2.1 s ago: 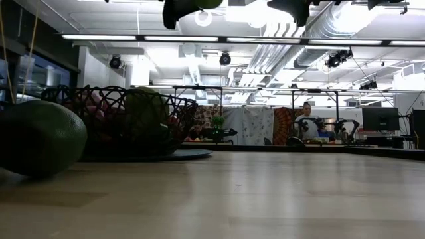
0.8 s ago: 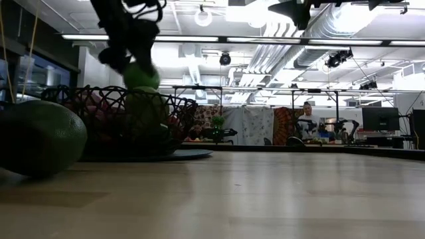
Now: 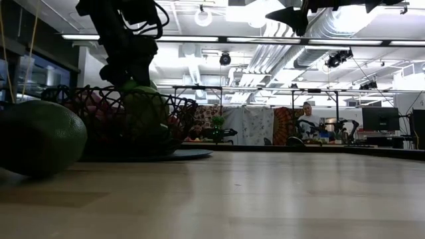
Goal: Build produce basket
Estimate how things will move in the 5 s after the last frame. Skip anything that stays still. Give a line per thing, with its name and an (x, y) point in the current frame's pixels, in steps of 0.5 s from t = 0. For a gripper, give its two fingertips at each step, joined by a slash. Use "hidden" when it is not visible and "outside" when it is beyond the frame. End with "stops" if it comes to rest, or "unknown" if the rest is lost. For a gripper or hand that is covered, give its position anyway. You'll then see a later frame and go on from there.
dark green avocado: (39, 139) (39, 139) (39, 139) (39, 139) (39, 139) (39, 139) (39, 139) (43, 139) (50, 139) (64, 137) (82, 132)
robot's left gripper: (135, 100)/(148, 94) (134, 99)/(149, 95) (149, 77)/(163, 66) outside (184, 6)/outside (186, 8)/outside (190, 16)/outside (149, 62)/(98, 39) (112, 134)/(19, 118) (122, 153)/(41, 145) (120, 151)/(61, 143)

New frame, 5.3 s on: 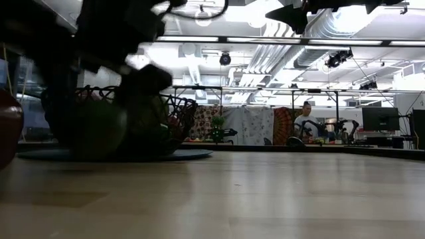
dark green avocado: (92, 129) (135, 83) (178, 37) (208, 8) (190, 45) (171, 83) (172, 96) (178, 104) stops
robot's left gripper: (120, 140)/(72, 132) (211, 8)/outside outside (215, 1)/outside (215, 2)/outside (166, 79)/(180, 73) (169, 106)/(184, 101) (171, 104)/(185, 100) (167, 85)/(187, 75) (161, 26)/(173, 2) outside
robot's right gripper: outside/(265, 15) outside/(265, 14) outside/(264, 6) outside/(264, 5) outside/(264, 5) outside/(264, 6) outside/(265, 9) outside/(265, 9) outside/(265, 11) outside/(265, 6) outside/(265, 2)

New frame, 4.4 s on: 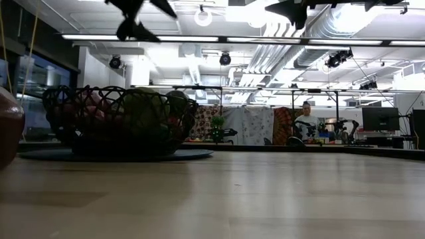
dark red apple: (3, 129) (3, 129) (3, 129) (3, 129) (3, 129) (3, 129) (1, 130) (5, 131) (8, 131) (14, 131) (100, 57)
robot's left gripper: (161, 42)/(177, 21) outside outside (171, 0)/outside (167, 23)/outside (120, 74)/(59, 13) (37, 129)/outside (30, 147)/outside (36, 147)/outside (40, 145)/outside (85, 87)/(0, 25)
robot's right gripper: outside/(265, 8) outside/(265, 2) outside/(265, 1) outside/(265, 2) outside/(265, 14) outside/(266, 24) outside/(267, 26) (269, 3)/(268, 30) stops

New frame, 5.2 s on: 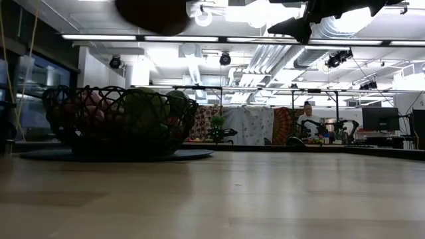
dark red apple: (154, 7) hidden hidden hidden hidden (161, 52) (142, 95) hidden hidden hidden hidden
robot's left gripper: (166, 31)/outside outside outside outside outside (147, 61)/(163, 51) (133, 97)/(152, 96) (133, 99)/(151, 99) (131, 97)/(153, 98) (146, 53)/(167, 44) outside
robot's right gripper: (269, 3)/(268, 30) outside/(266, 20) outside/(265, 9) outside/(265, 9) outside/(264, 7) outside/(264, 9) outside/(264, 12) stops

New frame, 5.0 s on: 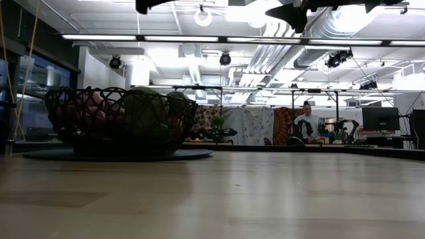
robot's left gripper: outside (183, 9)/outside (183, 5)/outside (183, 33)/outside (77, 98)/(76, 70) outside outside outside outside outside (19, 79)/(19, 79)

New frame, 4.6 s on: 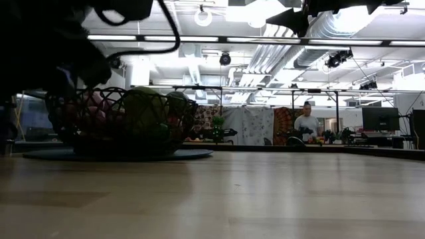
bunch of red grapes: hidden hidden (185, 13) (189, 13) (194, 14) (194, 17) (196, 20) (188, 44) (180, 68) (175, 85) (175, 89)
robot's left gripper: outside (34, 69)/(34, 69) outside outside outside outside outside (186, 29)/(186, 29) (174, 65)/(174, 65) (174, 80)/(175, 79) (177, 89)/(181, 85)
robot's right gripper: outside/(266, 20) outside/(266, 20) outside/(266, 21) outside/(265, 13) outside/(264, 3) stops

